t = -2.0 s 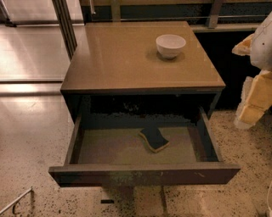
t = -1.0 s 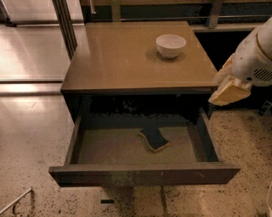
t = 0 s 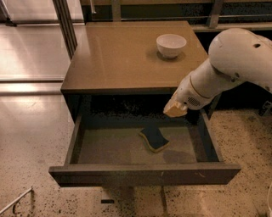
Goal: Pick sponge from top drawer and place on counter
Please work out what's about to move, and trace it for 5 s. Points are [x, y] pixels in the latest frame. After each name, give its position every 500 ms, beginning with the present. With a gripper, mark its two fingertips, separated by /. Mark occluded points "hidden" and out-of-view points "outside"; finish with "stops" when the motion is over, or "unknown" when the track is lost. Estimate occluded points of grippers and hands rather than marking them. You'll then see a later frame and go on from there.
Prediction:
robot gripper: [165, 112]/[167, 105] [165, 115]/[167, 108] [163, 123]/[165, 117] [156, 140]/[160, 128] [152, 152]/[157, 133] [148, 157]/[154, 134] [146, 157]/[153, 127] [144, 157]/[152, 120] [144, 155]/[152, 118] [145, 154]/[153, 115] [147, 153]/[157, 117]

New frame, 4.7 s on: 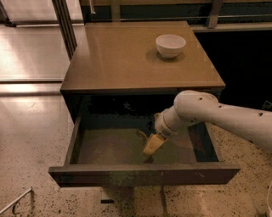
green and yellow sponge: [152, 136] [152, 136] [152, 136] [152, 136] [150, 137] [149, 136] [148, 132] [148, 114] [147, 88] [143, 68] [140, 68]
robot gripper: [145, 154]/[154, 115] [148, 153]/[158, 118] [148, 155]/[160, 122] [148, 153]/[159, 126] [149, 149]/[156, 129] [149, 148]/[154, 128] [151, 145]/[153, 123] [151, 127]/[153, 106] [150, 101]/[152, 79] [146, 82]/[148, 60] [143, 81]/[145, 59]

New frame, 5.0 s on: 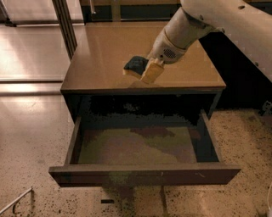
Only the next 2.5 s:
green and yellow sponge: [140, 68] [136, 66] [133, 66] [132, 68] stops
robot gripper: [143, 81]/[145, 59] [138, 77]/[142, 58] [134, 77]/[139, 58] [133, 79]/[138, 61] [133, 79]/[138, 61] [132, 81]/[139, 60]

